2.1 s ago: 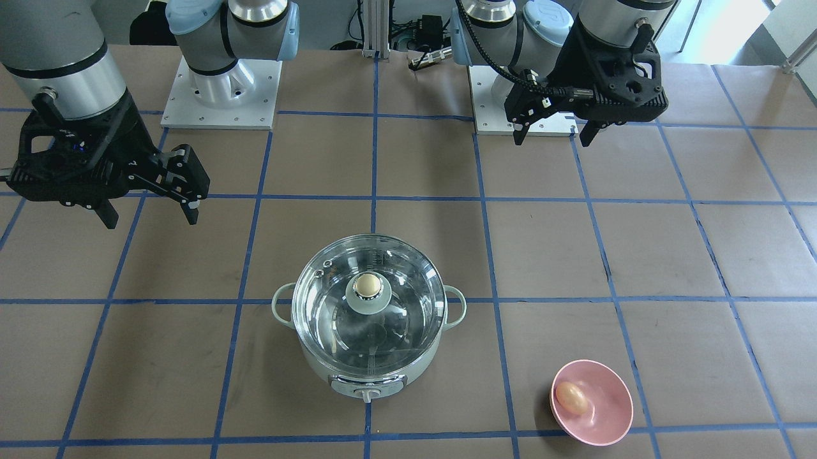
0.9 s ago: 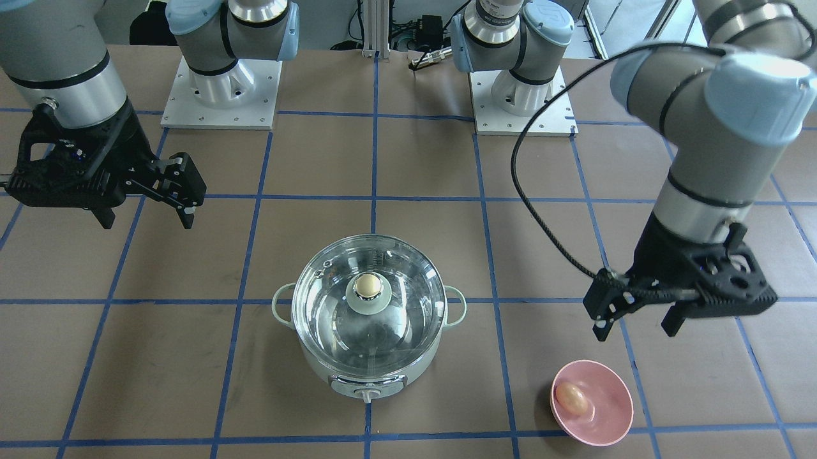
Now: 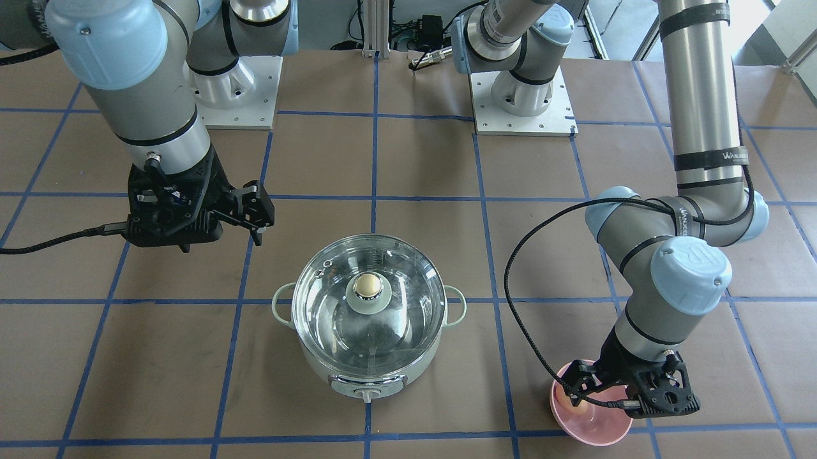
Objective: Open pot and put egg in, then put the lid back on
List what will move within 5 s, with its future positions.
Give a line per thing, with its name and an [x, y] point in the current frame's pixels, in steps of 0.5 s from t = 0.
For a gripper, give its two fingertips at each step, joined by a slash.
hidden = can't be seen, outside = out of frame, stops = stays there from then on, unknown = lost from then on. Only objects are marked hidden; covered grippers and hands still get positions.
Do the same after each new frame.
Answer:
brown egg: [573, 398] [573, 398] [573, 398] [573, 398] [576, 398] [579, 397] [583, 396] [591, 393] [599, 389] [574, 341] [541, 287]
robot's left gripper: [627, 397]/[575, 401] [618, 400]/[568, 404] [612, 396]/[563, 399] [608, 394]/[559, 396] [603, 393]/[557, 394] [594, 393]/[560, 393] [594, 392]/[563, 393] [591, 392]/[567, 393] [605, 389]/[579, 389] [596, 332]/[568, 332] [545, 269]/[516, 271]
robot's right gripper: [256, 243]/[189, 248] [295, 254]/[230, 261] [322, 262]/[259, 265] [355, 287]/[293, 286] [381, 291]/[321, 288] [390, 298]/[332, 295] [392, 299]/[335, 296] [392, 298]/[336, 296] [394, 294]/[341, 292] [385, 284]/[346, 283] [377, 267]/[349, 266]

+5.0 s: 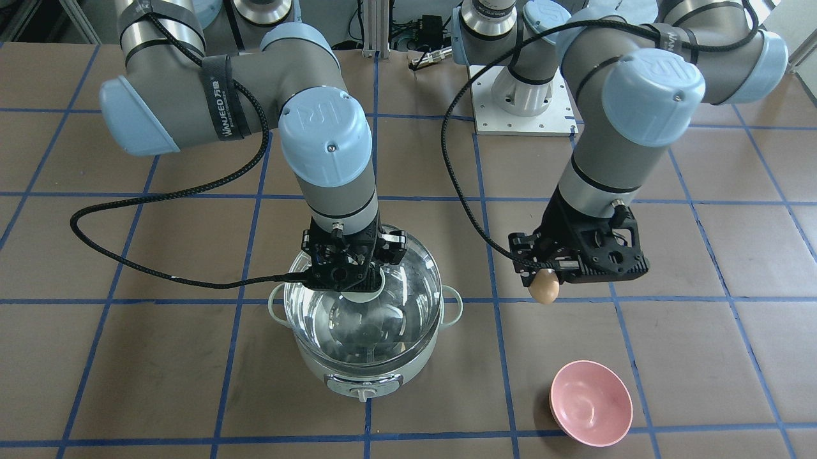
glass pot lid with knob: [363, 296] [283, 277] [203, 258] [155, 249] [137, 249] [131, 250] [158, 249] [184, 248] [238, 261] [314, 285] [339, 293]
brown egg: [545, 287] [498, 289] [451, 292] [416, 296] [392, 302] [374, 307] [373, 312] [373, 317] [373, 322] stops
robot's left gripper: [548, 273]/[519, 275] [531, 256]/[503, 259] [499, 268]/[471, 271] [400, 298]/[373, 300] [387, 299]/[360, 302] [392, 293]/[349, 298] [395, 288]/[346, 294] [490, 246]/[441, 252] [566, 173]/[513, 183] [570, 161]/[513, 167] [568, 163]/[509, 162]
robot's right gripper: [377, 269]/[349, 268] [345, 245]/[315, 246] [229, 222]/[195, 224] [154, 218]/[118, 221] [137, 218]/[100, 221] [139, 217]/[102, 221] [155, 214]/[119, 217] [189, 215]/[154, 218] [263, 225]/[230, 227] [332, 252]/[301, 254] [370, 276]/[341, 277]

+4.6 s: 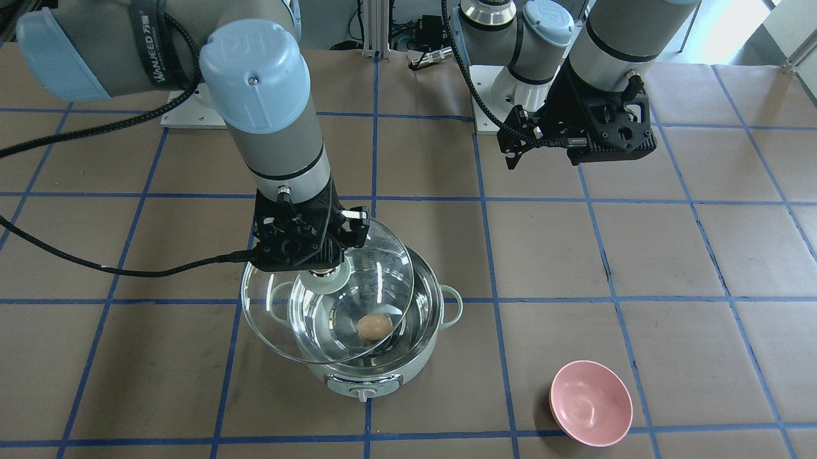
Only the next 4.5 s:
glass pot lid with knob: [328, 289] [342, 294] [355, 299] [365, 303] stops
brown egg: [374, 328] [374, 324] [373, 321] [373, 320] [374, 327] [375, 334] [376, 343] [376, 353] stops
robot's right gripper: [340, 258]/[310, 260] [372, 276]/[343, 277] [378, 280]/[350, 281] [378, 282]/[351, 283] [379, 285]/[351, 286] [379, 285]/[350, 287] [392, 278]/[335, 281] [363, 255]/[302, 257] [251, 235]/[182, 237] [183, 210]/[109, 208]

